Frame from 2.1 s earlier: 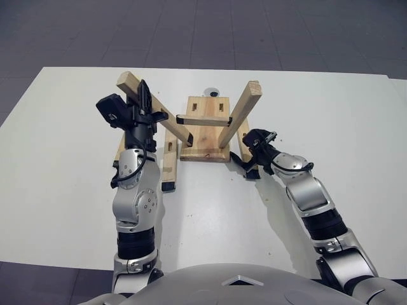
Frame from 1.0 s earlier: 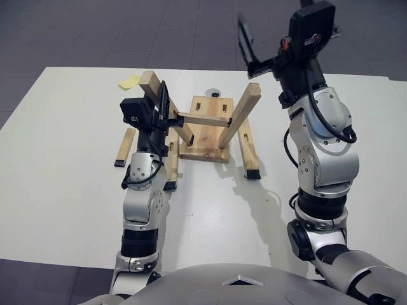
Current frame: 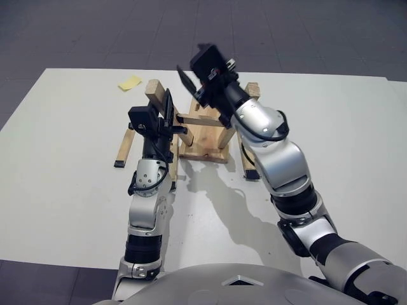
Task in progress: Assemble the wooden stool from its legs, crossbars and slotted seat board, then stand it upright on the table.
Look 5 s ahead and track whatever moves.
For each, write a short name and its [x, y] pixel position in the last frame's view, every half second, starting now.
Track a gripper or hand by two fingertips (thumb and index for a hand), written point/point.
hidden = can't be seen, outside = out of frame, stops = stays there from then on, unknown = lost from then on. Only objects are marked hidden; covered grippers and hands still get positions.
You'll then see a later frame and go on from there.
slotted wooden seat board: [207, 129] [207, 129] [206, 129] [208, 128] [209, 126] [213, 127] [216, 127] stops
wooden stool leg: [170, 112] [170, 112] [169, 111] [172, 109] [172, 103] [180, 108] [188, 113] [192, 116] stops
wooden stool leg: [239, 115] [239, 115] [238, 114] [240, 114] [238, 114] [247, 112] [256, 109] [261, 109] [260, 110] stops
short wooden crossbar: [204, 121] [204, 121] [203, 121] [205, 119] [205, 116] [213, 117] [221, 119] stops
left gripper: [154, 93]/[168, 89] [154, 92]/[169, 88] [153, 91]/[168, 87] [159, 95]/[175, 93] [170, 123]/[196, 127] [174, 108]/[204, 117] [177, 93]/[212, 108] [175, 78]/[214, 95] [167, 62]/[209, 78] [158, 46]/[203, 60] [158, 33]/[205, 43]
right gripper: [177, 66]/[201, 44] [179, 120]/[207, 104] [181, 119]/[209, 101] [213, 5]/[245, 0] outside outside outside [298, 4]/[363, 4] [295, 13]/[355, 14] [292, 23]/[348, 23] [291, 30]/[344, 31]

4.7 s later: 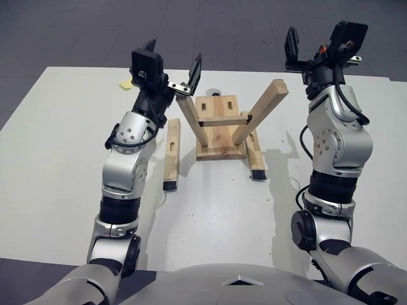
wooden stool leg: [191, 116] [191, 114] [190, 111] [190, 109] [193, 110] [196, 110] [199, 112] stops
wooden leg with black tip: [252, 145] [252, 145] [252, 145] [253, 145] [253, 145] [254, 145] [257, 144] [260, 144] stops
left gripper: [155, 40]/[200, 53] [161, 28]/[207, 37] [167, 16]/[214, 20] [169, 13]/[216, 13] [150, 43]/[197, 41] [132, 73]/[177, 70] [139, 93]/[180, 92] [150, 99]/[188, 100] [120, 101]/[157, 90] [94, 104]/[129, 80] [101, 104]/[137, 82]
right gripper: [291, 27]/[345, 27] [291, 33]/[343, 33] [290, 38]/[341, 39] [291, 47]/[341, 48] [299, 68]/[346, 72] [306, 88]/[350, 95] [293, 102]/[334, 109] [275, 105]/[316, 108] [261, 52]/[312, 52] [220, 41]/[268, 32] [176, 101]/[201, 83]

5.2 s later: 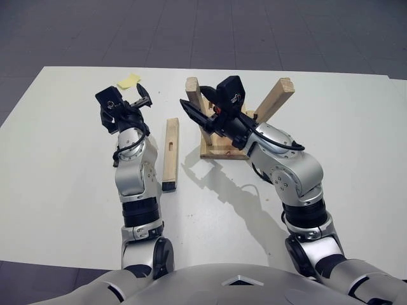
slotted wooden seat board: [225, 126] [218, 131] [208, 138] [199, 137] [199, 137] [202, 141] [207, 146] [207, 146] [207, 146] [210, 147] [210, 147]
wooden stool leg: [199, 111] [214, 125] [229, 135] [236, 126] [238, 126] [249, 118] [265, 105] [265, 105] [265, 105] [265, 102] [264, 101]
wooden stool leg: [266, 111] [269, 101] [261, 97] [241, 85] [241, 85] [234, 82] [222, 78] [222, 78] [222, 78] [219, 77] [217, 77]
short wooden crossbar: [231, 119] [239, 121] [242, 120] [236, 109] [237, 109] [238, 105] [239, 98] stops
wooden leg with black tip: [170, 154] [170, 154] [165, 157] [156, 161] stops
left gripper: [102, 105]/[138, 83] [107, 104]/[144, 87] [115, 101]/[153, 87] [113, 96]/[152, 83] [99, 102]/[136, 84] [91, 106]/[127, 85] [93, 108]/[129, 87] [97, 110]/[133, 90] [100, 114]/[135, 95] [102, 115]/[137, 97] [103, 117]/[138, 98]
right gripper: [180, 100]/[200, 87] [203, 123]/[219, 103] [222, 136]/[238, 114] [220, 126]/[239, 104] [186, 124]/[207, 105] [171, 125]/[193, 107] [191, 141]/[211, 122] [218, 153]/[238, 132] [244, 139]/[265, 112] [247, 116]/[272, 91] [269, 108]/[298, 84]

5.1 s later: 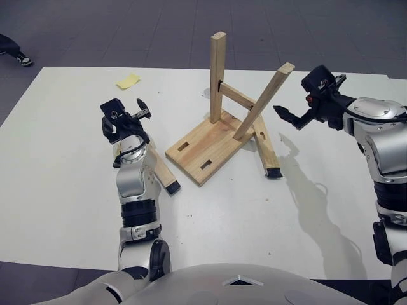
wooden stool leg: [264, 101] [249, 86] [245, 82] stops
wooden stool leg: [217, 77] [196, 77] [190, 78] stops
short wooden crossbar: [237, 96] [222, 89] [217, 87] stops
short black-tipped wooden crossbar: [125, 147] [125, 147] [125, 147] [124, 147] [122, 148] [120, 148] [118, 146] [136, 90] [159, 20] [181, 31] [195, 39]
left gripper: [103, 117]/[138, 98] [107, 118]/[142, 100] [91, 122]/[132, 116] [93, 136]/[131, 139] [105, 144]/[133, 150] [113, 147]/[126, 152] [113, 146]/[122, 149] [128, 91]/[141, 96] [148, 24]/[166, 29] [171, 29]/[188, 38] [186, 35]/[201, 45]
right gripper: [273, 106]/[303, 83] [270, 73]/[307, 53] [251, 103]/[286, 84] [242, 123]/[274, 107] [239, 123]/[271, 110] [234, 113]/[268, 104] [236, 105]/[269, 100] [240, 58]/[276, 55] [245, 0]/[283, 0] [206, 0]/[238, 0] [186, 0]/[211, 0]

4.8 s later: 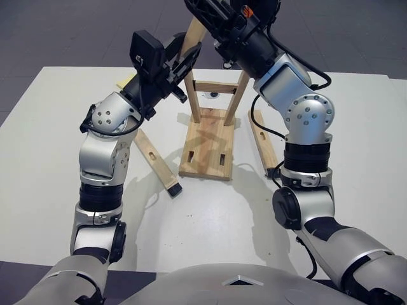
short black-tipped wooden crossbar: [194, 38] [196, 40] [198, 41] [203, 44] [240, 48] [316, 81] [297, 107] [286, 117] [286, 118] [286, 117] [283, 120]
left gripper: [185, 33]/[201, 43] [186, 38]/[202, 49] [188, 42]/[204, 53] [188, 45]/[208, 60] [166, 56]/[199, 72] [94, 72]/[137, 62] [98, 76]/[140, 65] [106, 71]/[148, 62] [114, 64]/[156, 56] [120, 62]/[162, 56] [123, 61]/[166, 57]
right gripper: [182, 0]/[211, 0] [192, 0]/[213, 0] [199, 2]/[214, 1] [205, 6]/[217, 2] [247, 9]/[261, 9] [327, 53]/[340, 56] [308, 83]/[320, 87] [298, 95]/[309, 99] [300, 98]/[311, 103] [300, 97]/[311, 102] [297, 100]/[307, 104]
person's hand: outside outside outside outside outside outside [141, 8]/[142, 14] [118, 11]/[121, 18] [76, 16]/[80, 23] [44, 31]/[41, 39] outside

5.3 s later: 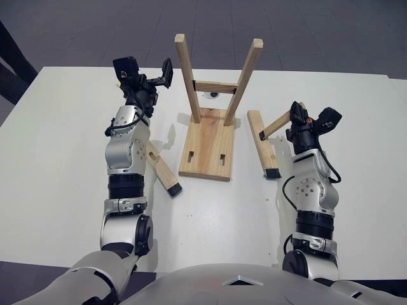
wooden leg with black tip: [263, 144] [263, 144] [264, 145] [265, 146] [266, 145] [270, 144] [273, 143] stops
short black-tipped wooden crossbar: [282, 121] [278, 118] [276, 120] [274, 123] [273, 123] [278, 121] [282, 120] stops
left gripper: [125, 61]/[169, 58] [127, 55]/[172, 52] [129, 44]/[176, 42] [131, 47]/[177, 46] [131, 48]/[178, 46] [131, 37]/[179, 34] [130, 28]/[180, 24] [129, 29]/[178, 24] [127, 31]/[176, 26] [125, 34]/[173, 29] [119, 36]/[166, 30]
right gripper: [294, 102]/[305, 105] [288, 97]/[298, 101] [282, 99]/[293, 102] [276, 104]/[288, 107] [274, 105]/[285, 108] [271, 117]/[289, 119] [268, 123]/[297, 123] [276, 90]/[317, 91] [283, 61]/[330, 64] [279, 48]/[325, 51] [273, 43]/[320, 44]

